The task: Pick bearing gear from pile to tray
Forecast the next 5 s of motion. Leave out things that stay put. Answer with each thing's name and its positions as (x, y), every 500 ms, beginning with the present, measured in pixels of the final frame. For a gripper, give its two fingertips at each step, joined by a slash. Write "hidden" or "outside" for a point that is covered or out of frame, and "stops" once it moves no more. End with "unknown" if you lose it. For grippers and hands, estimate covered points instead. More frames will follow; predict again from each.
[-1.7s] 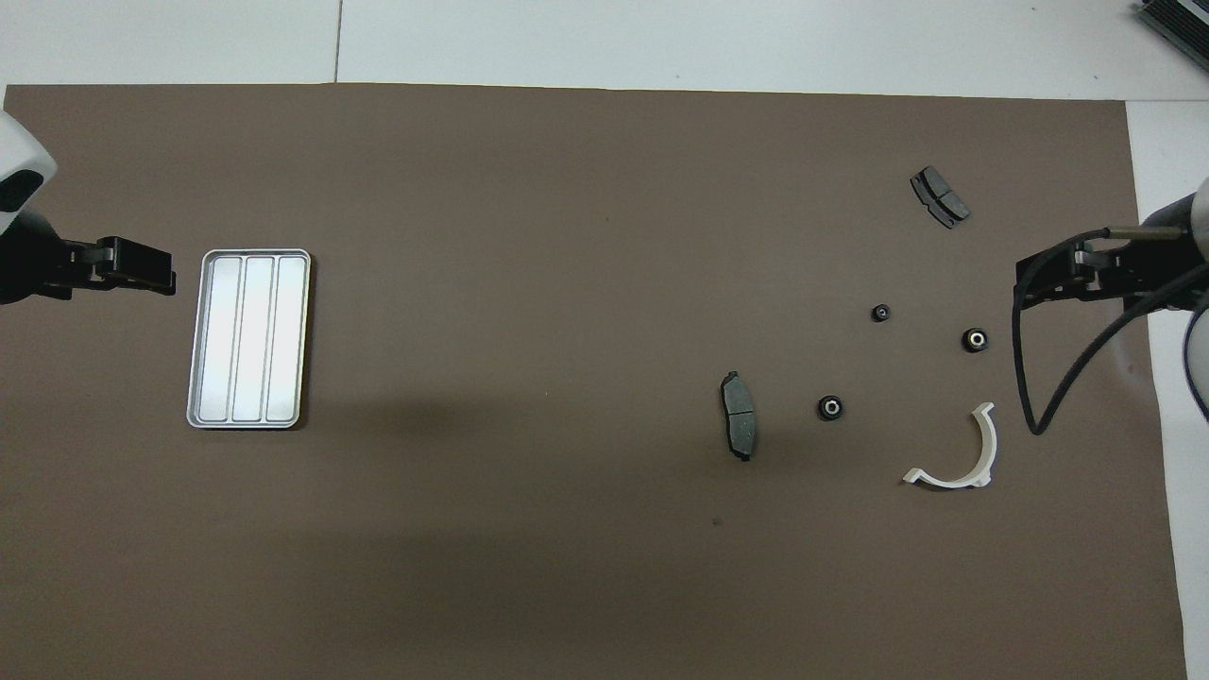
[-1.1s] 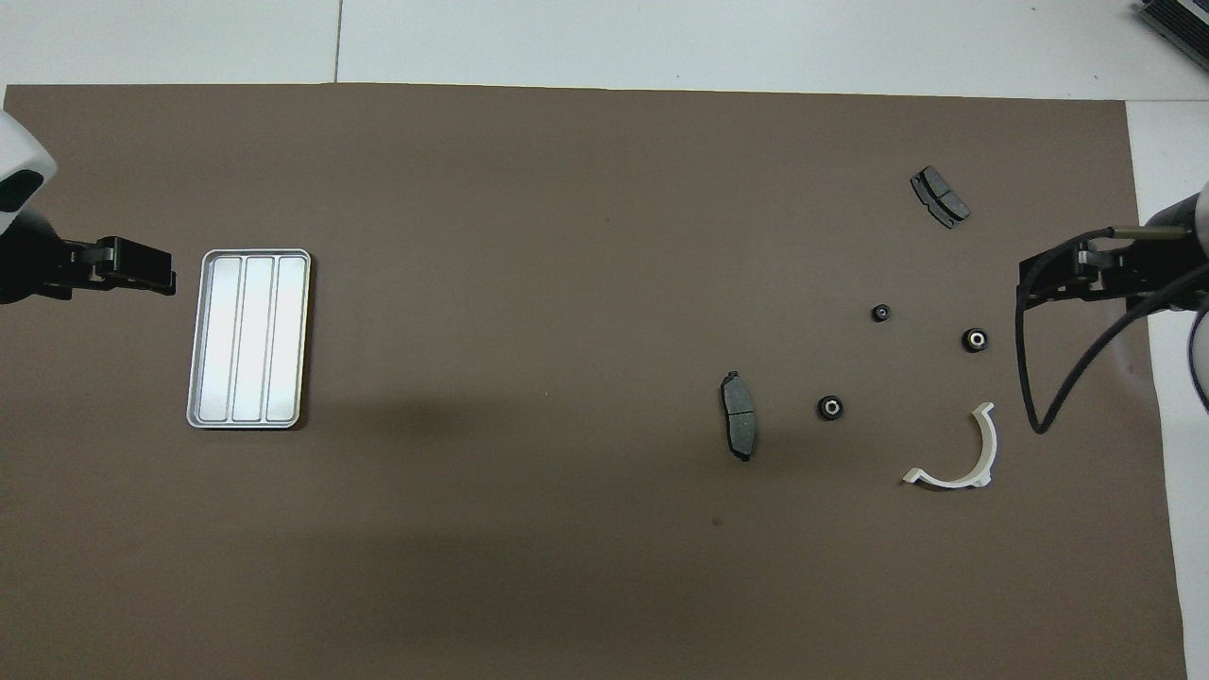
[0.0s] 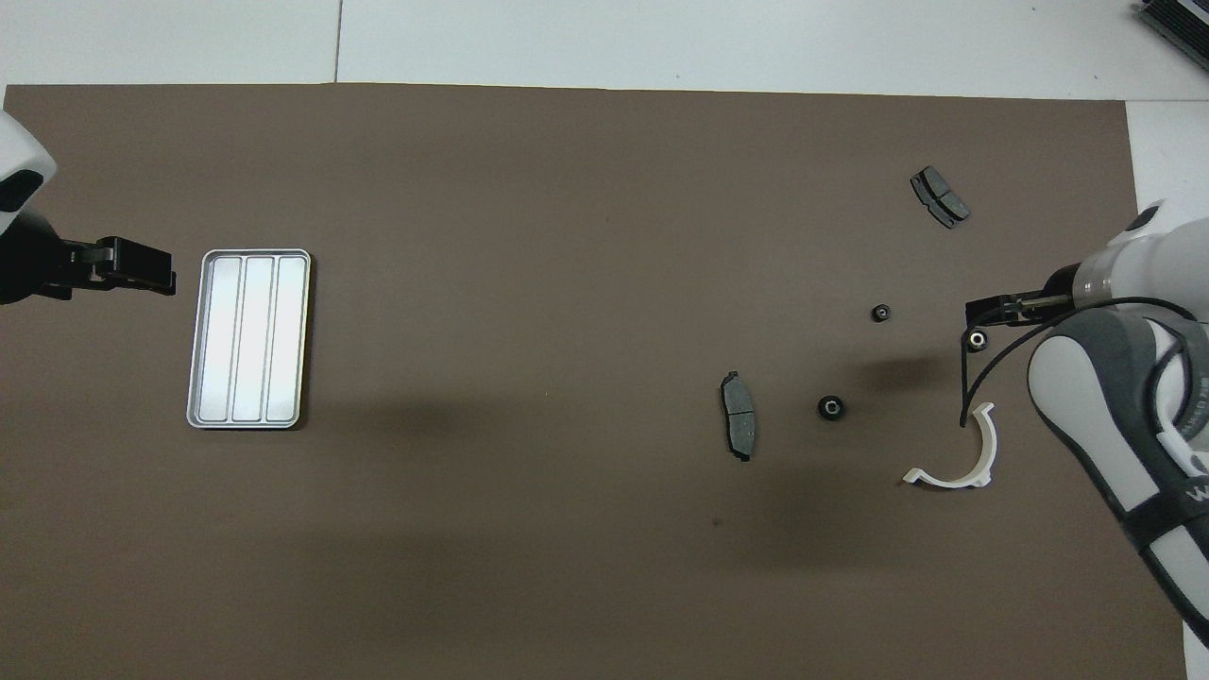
black bearing gear: (975, 340) hidden hidden hidden hidden hidden hidden hidden hidden hidden (550, 380)
robot's left gripper: (162, 280)/(63, 286) (162, 280)/(63, 286) (162, 280)/(63, 286) (162, 280)/(63, 286) (162, 280)/(63, 286) (162, 280)/(63, 286) (162, 280)/(63, 286) (162, 280)/(63, 286) (155, 279)/(55, 284) (168, 279)/(67, 283) (329, 277)/(236, 289)
robot's right gripper: (1047, 311)/(973, 316) (1011, 328)/(944, 332) (1015, 335)/(949, 337) (992, 340)/(962, 341) (980, 325)/(956, 326) (851, 323)/(826, 320) (711, 337)/(687, 331) (604, 342)/(581, 334) (559, 374)/(536, 366) (582, 380)/(526, 360) (704, 335)/(636, 316)

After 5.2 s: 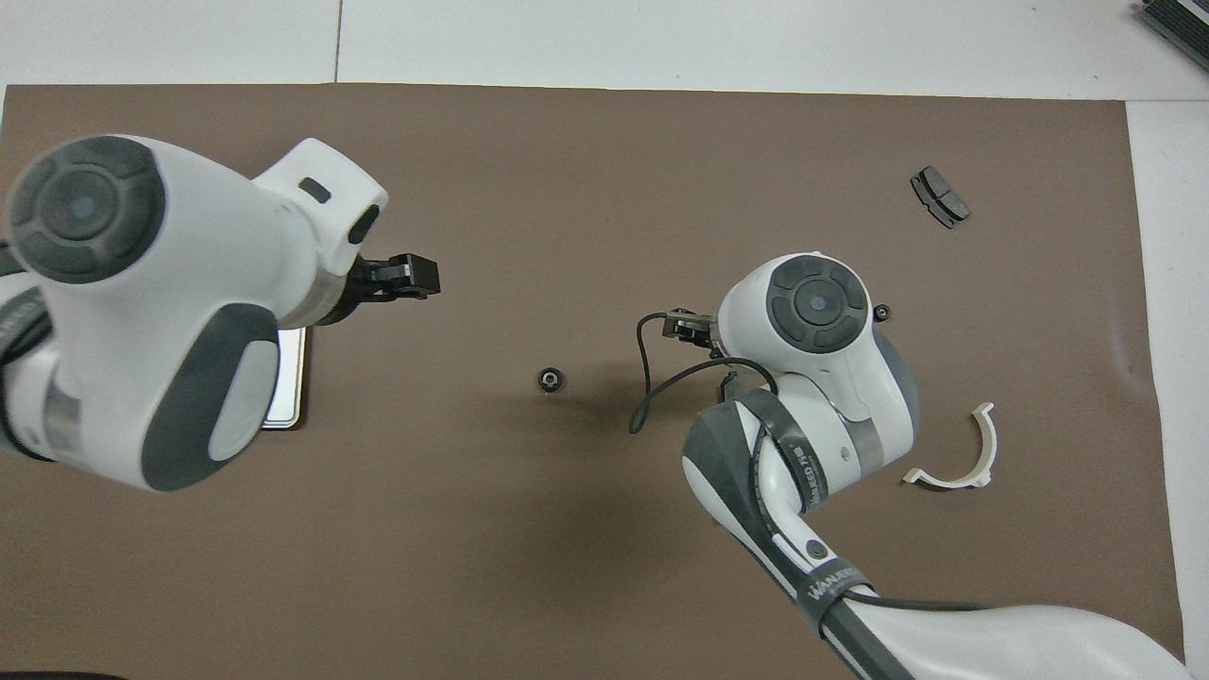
black bearing gear: (550, 380) (550, 380) hidden hidden hidden (400, 281) (306, 283) (240, 327) hidden hidden (236, 342)
black bearing gear: hidden (829, 408) (829, 408) hidden hidden hidden hidden hidden hidden hidden (561, 378)
robot's left gripper: (421, 285)/(334, 298) (555, 321)/(483, 328) (576, 346)/(511, 352) (567, 361)/(524, 365) (563, 368)/(539, 370) (503, 306)/(479, 312) (308, 267)/(283, 273) (244, 311)/(214, 313) (294, 297)/(224, 301) (469, 285)/(402, 303) (578, 341)/(515, 350)
robot's right gripper: (758, 349)/(689, 333) (831, 374)/(764, 369) (861, 392)/(797, 387) (848, 405)/(808, 403) (842, 388)/(817, 387) (823, 361)/(798, 359) (686, 366)/(661, 361) (582, 370)/(558, 363) (579, 378)/(550, 371) (636, 344)/(572, 326) (780, 299)/(713, 289)

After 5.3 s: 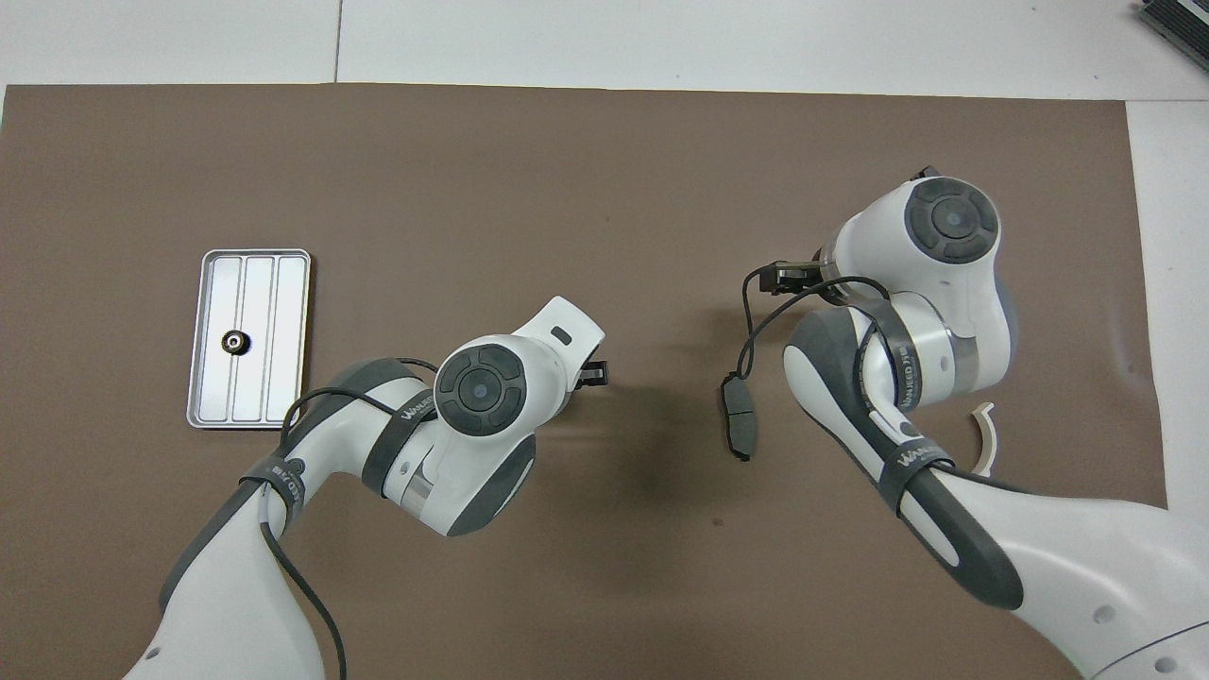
black bearing gear: hidden hidden hidden hidden hidden hidden (232, 340) (244, 338) (265, 336) (281, 334) hidden
robot's left gripper: (586, 369)/(531, 374) (579, 373)/(538, 376) (579, 371)/(545, 371) (573, 370)/(550, 369) (469, 285)/(444, 289) (264, 278)/(238, 281) (229, 328)/(203, 329) (255, 325)/(231, 327) (288, 315)/(248, 320) (336, 285)/(268, 292) (491, 316)/(424, 313)
robot's right gripper: (848, 288)/(781, 286) (920, 298)/(856, 302) (907, 309)/(867, 312) (891, 292)/(874, 294) (797, 303)/(780, 302) (649, 350)/(631, 349) (566, 366)/(549, 364) (564, 377)/(536, 375) (660, 310)/(588, 294) (915, 256)/(830, 233) (1130, 249)/(1032, 227)

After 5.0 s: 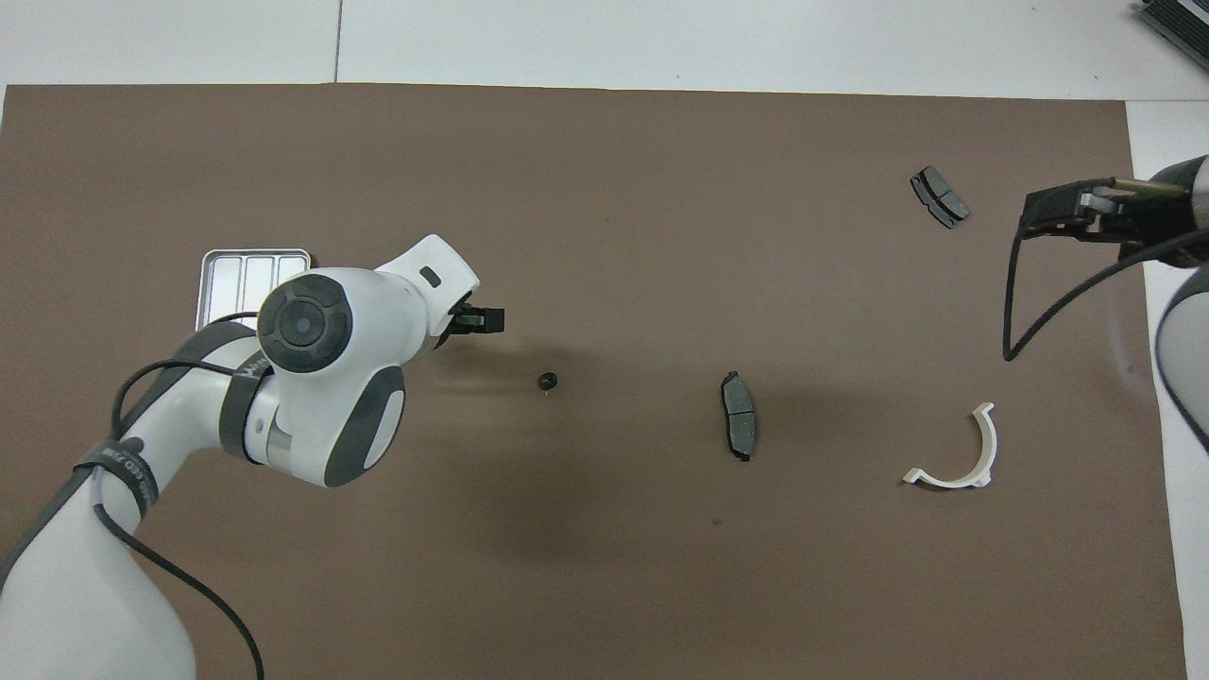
small black bearing gear: (548, 380) (548, 380) hidden hidden hidden hidden (238, 285) (240, 290) (236, 297) (223, 304) (223, 304)
robot's left gripper: (488, 315)/(420, 312) (560, 359)/(500, 349) (568, 365)/(524, 361) (564, 372)/(537, 369) (554, 363)/(538, 361) (402, 279)/(385, 283) (249, 273)/(233, 281) (240, 277)/(225, 285) (255, 264)/(206, 292) (254, 240)/(187, 274) (223, 244)/(135, 269)
robot's right gripper: (1126, 248)/(1029, 227) (1127, 288)/(1023, 272) (1100, 303)/(996, 291) (1086, 314)/(983, 304) stops

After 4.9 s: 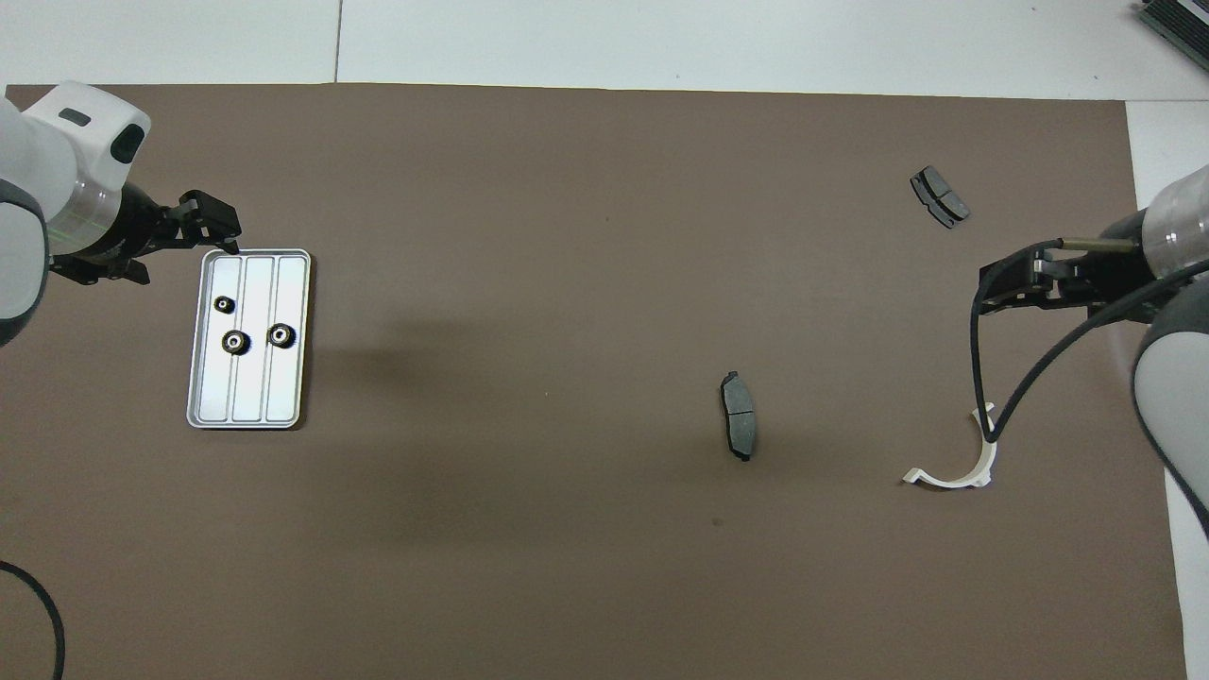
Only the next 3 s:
robot's left gripper: (225, 243)/(142, 271) (188, 254)/(87, 266) (166, 252)/(59, 253) (174, 237)/(70, 238) (190, 267)/(88, 263) (202, 278)/(103, 275) (198, 277)/(99, 273)
robot's right gripper: (1089, 313)/(986, 303) (1089, 313)/(986, 303) (1089, 313)/(986, 303) (1101, 315)/(996, 304) (1112, 331)/(1007, 318) (1114, 321)/(1010, 308) (1117, 320)/(1013, 306)

